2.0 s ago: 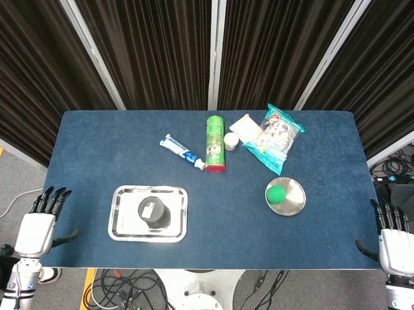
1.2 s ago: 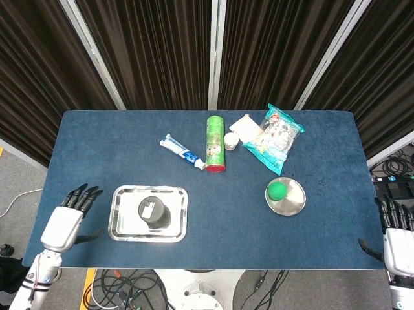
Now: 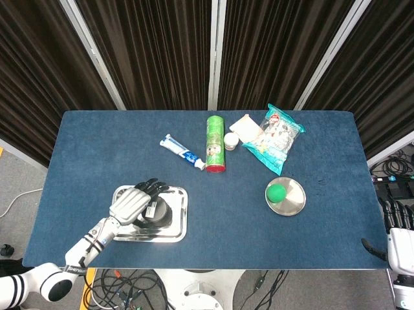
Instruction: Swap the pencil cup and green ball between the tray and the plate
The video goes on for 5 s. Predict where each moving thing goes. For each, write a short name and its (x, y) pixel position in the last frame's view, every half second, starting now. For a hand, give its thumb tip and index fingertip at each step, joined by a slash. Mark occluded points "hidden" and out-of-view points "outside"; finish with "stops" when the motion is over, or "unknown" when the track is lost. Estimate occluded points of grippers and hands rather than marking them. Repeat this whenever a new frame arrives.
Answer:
black pencil cup: (156, 212) (157, 212) (176, 204) (205, 193) (213, 187) (219, 186) stops
left robot hand: (148, 226)/(168, 188) (149, 226)/(167, 196) (169, 217)/(188, 191) (201, 207)/(221, 182) (210, 199)/(230, 175) (207, 199)/(230, 172) (170, 197)/(187, 164) (95, 202)/(95, 167) (74, 216)/(71, 179) (75, 218)/(72, 182) (77, 219)/(75, 183)
right robot hand: (362, 239)/(378, 198) (364, 240)/(380, 199) (365, 240)/(383, 199) (368, 241)/(386, 201) (369, 243)/(387, 202) (367, 241)/(386, 201) (359, 235)/(374, 193) (330, 220)/(332, 176) (302, 209)/(295, 167) (287, 209)/(279, 170) (279, 207)/(271, 175)

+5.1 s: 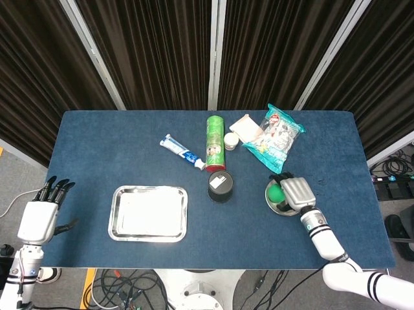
green ball: (276, 193) (276, 195) (272, 196) (245, 206) (221, 219) (221, 223) stops
left robot hand: (78, 220)/(75, 183) (78, 220)/(76, 183) (77, 220)/(74, 183) (74, 220)/(70, 182) (71, 220)/(66, 183) stops
right robot hand: (278, 206)/(270, 176) (276, 206)/(270, 183) (273, 207)/(266, 182) (248, 219)/(238, 193) (226, 229)/(212, 206) (226, 233)/(211, 211) (234, 228)/(218, 201) (248, 218)/(234, 185) (233, 206)/(215, 169) (220, 200)/(200, 169) (221, 198)/(208, 174)

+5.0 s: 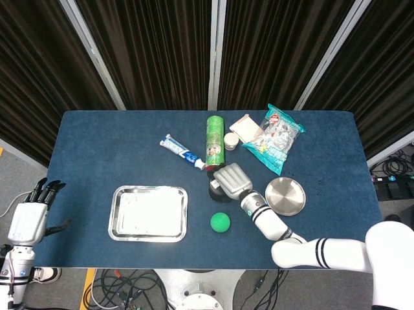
black pencil cup: (221, 187) (235, 179) (278, 188) (287, 194) (286, 191) stops
left robot hand: (70, 221)/(65, 183) (72, 221)/(67, 183) (75, 220)/(72, 183) (76, 220)/(73, 183) (80, 221)/(79, 184) (113, 229)/(120, 194) (174, 244)/(195, 216) (204, 241)/(233, 217) (213, 240)/(240, 222) (215, 238)/(237, 223) (218, 238)/(235, 226)
right robot hand: (221, 198)/(208, 174) (237, 192)/(226, 163) (282, 202)/(272, 172) (292, 208)/(284, 176) (294, 206)/(288, 167) (310, 205)/(313, 159) (338, 207)/(353, 159) (351, 209)/(370, 161) stops

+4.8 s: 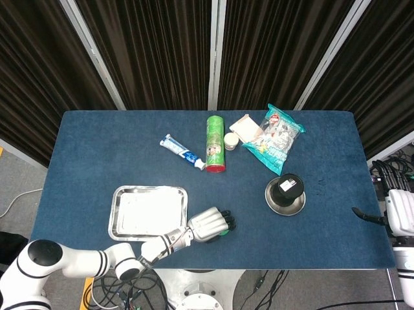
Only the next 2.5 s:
green ball: (221, 225) (222, 225) (169, 199) (145, 206) (149, 206) (148, 212)
left robot hand: (217, 238)/(234, 227) (219, 238)/(236, 226) (171, 209)/(182, 193) (142, 220)/(155, 199) (133, 223)/(143, 193) (81, 225)/(76, 191)
right robot hand: (353, 208)/(373, 161) (353, 208)/(373, 161) (352, 209)/(371, 161) (347, 214)/(363, 166) (350, 221)/(367, 176) (367, 247)/(388, 207)

